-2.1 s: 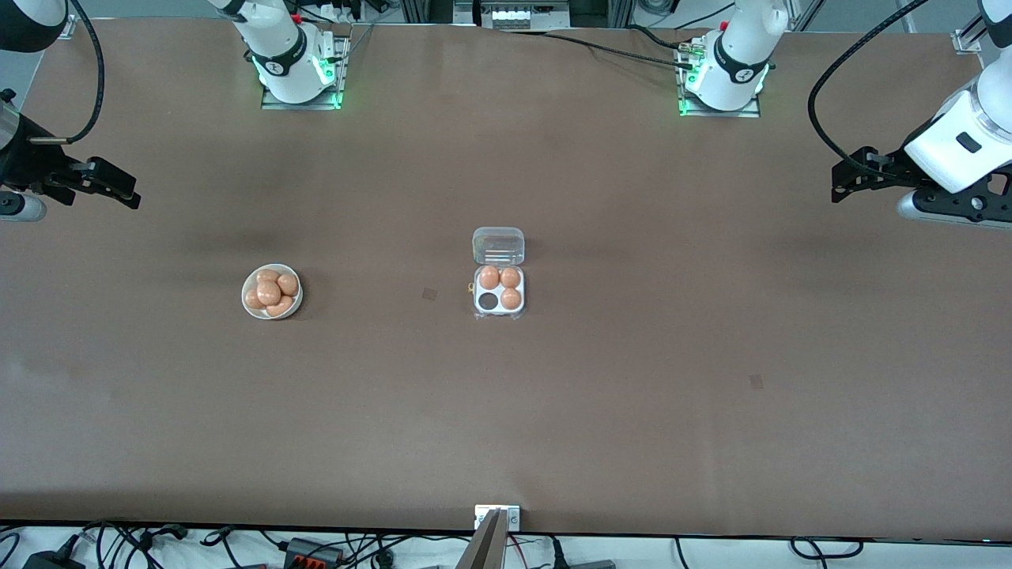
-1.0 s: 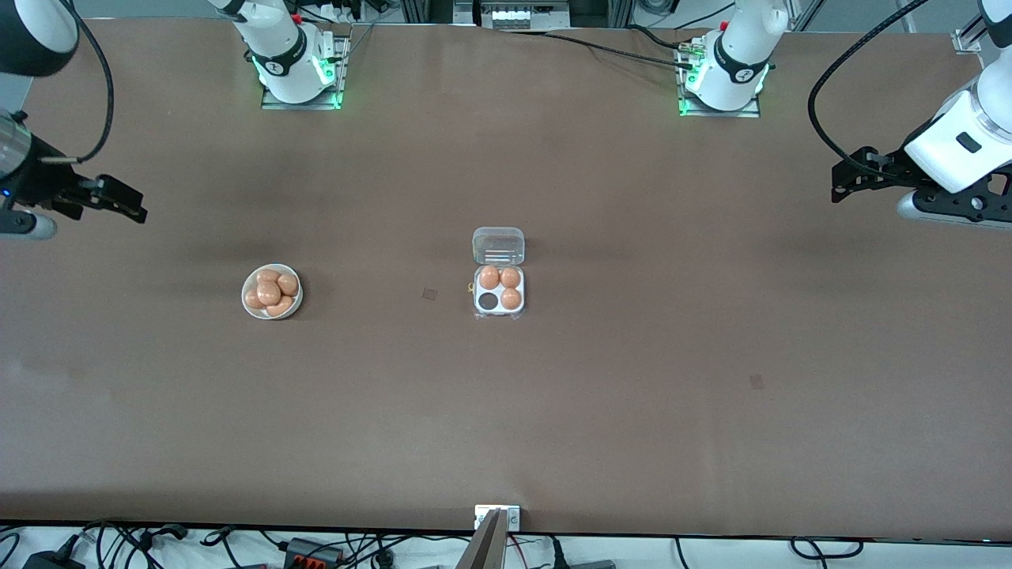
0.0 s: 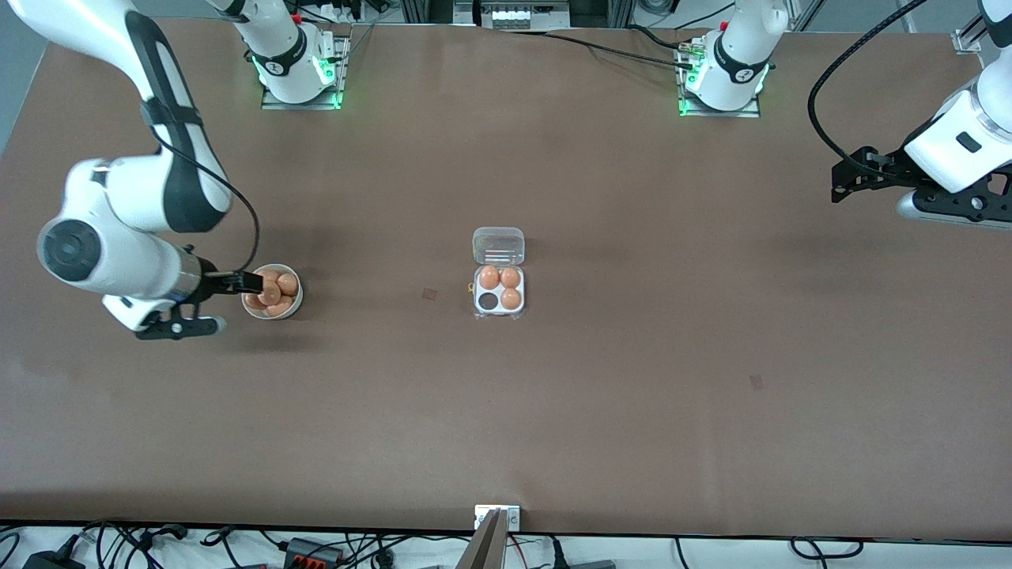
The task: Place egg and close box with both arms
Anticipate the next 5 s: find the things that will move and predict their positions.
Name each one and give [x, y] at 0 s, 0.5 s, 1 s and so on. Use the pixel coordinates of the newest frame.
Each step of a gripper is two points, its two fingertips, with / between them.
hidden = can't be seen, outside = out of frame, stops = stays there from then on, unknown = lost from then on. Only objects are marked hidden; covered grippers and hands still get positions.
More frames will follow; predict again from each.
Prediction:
brown egg: [269, 292] [269, 292] [269, 292] [269, 292] [269, 292] [269, 293] [289, 303] [349, 307] [418, 305] [457, 301] [470, 302]
robot's right gripper: [210, 292]/[257, 289] [242, 293]/[285, 288] [247, 292]/[283, 288] [251, 291]/[284, 288] [255, 292]/[283, 290] [258, 293]/[280, 290] [271, 304]/[293, 297] [347, 309]/[362, 293] [416, 318]/[423, 296] [466, 306]/[470, 284] [475, 309]/[480, 287]

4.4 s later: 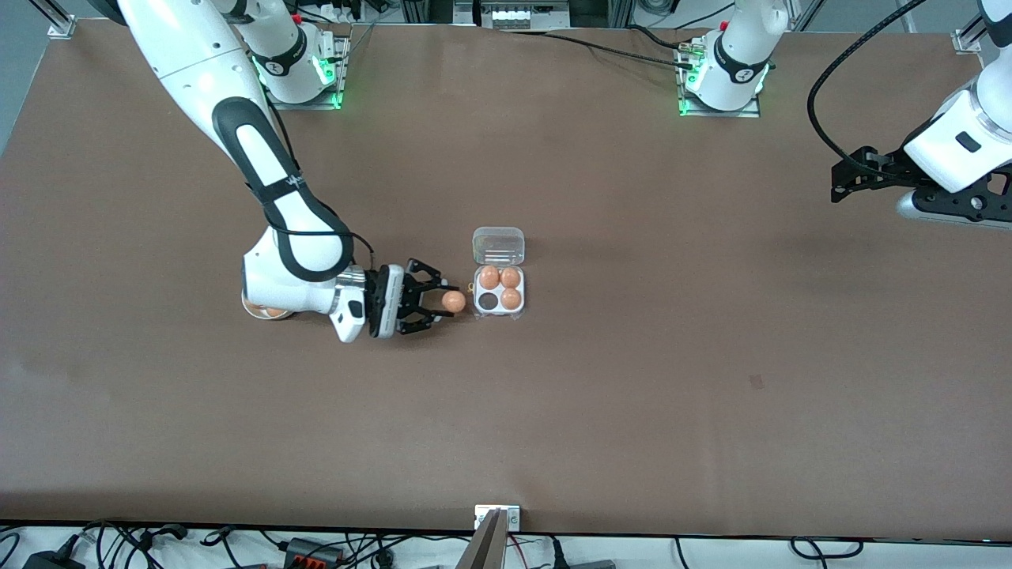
brown egg: [454, 300] [466, 302] [478, 303] [485, 303] stops
robot's left gripper: [835, 197]/[900, 205] [835, 197]/[900, 205] [835, 197]/[900, 205] [835, 197]/[900, 205] [835, 197]/[900, 205] [835, 197]/[900, 205] [835, 197]/[900, 205] [835, 196]/[900, 203] [833, 190]/[898, 198] [820, 186]/[881, 193] [812, 184]/[873, 193]
robot's right gripper: [451, 312]/[456, 289] [476, 307]/[480, 285] [479, 314]/[484, 292] [483, 312]/[488, 291] [484, 311]/[489, 289] [481, 317]/[489, 282] [473, 328]/[489, 285] [436, 341]/[463, 303] [365, 346]/[402, 321] [285, 311]/[321, 308] [209, 272]/[252, 281]

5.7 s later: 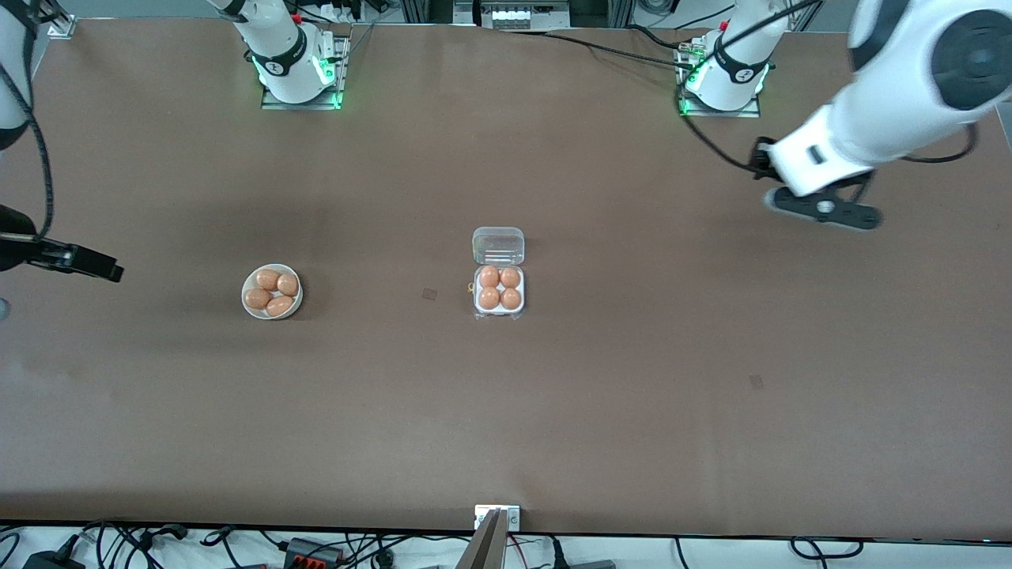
robot's left gripper: [757, 173]/[800, 183] [664, 158]/[671, 159] [561, 161]/[562, 161] [513, 178]/[514, 178] [500, 205]/[501, 205] [494, 245]/[494, 245] [508, 274]/[508, 274] [556, 230]/[557, 230] [603, 207]/[617, 210] [647, 219]/[698, 229] [728, 218]/[788, 226]
robot's right gripper: [59, 264]/[119, 275] [67, 265]/[126, 271] [82, 244]/[139, 249] [76, 222]/[135, 227] stops

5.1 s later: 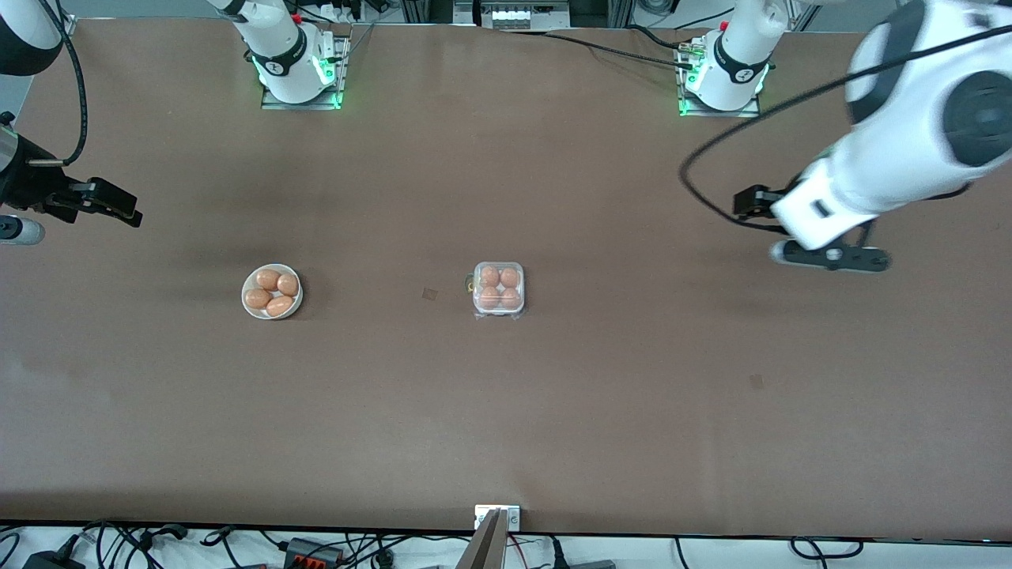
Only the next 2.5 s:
robot's left gripper: [741, 215]/[800, 222] [843, 207]/[906, 217] [833, 202]/[896, 208] [836, 180]/[900, 186] [834, 183]/[899, 189] [832, 190]/[895, 197]

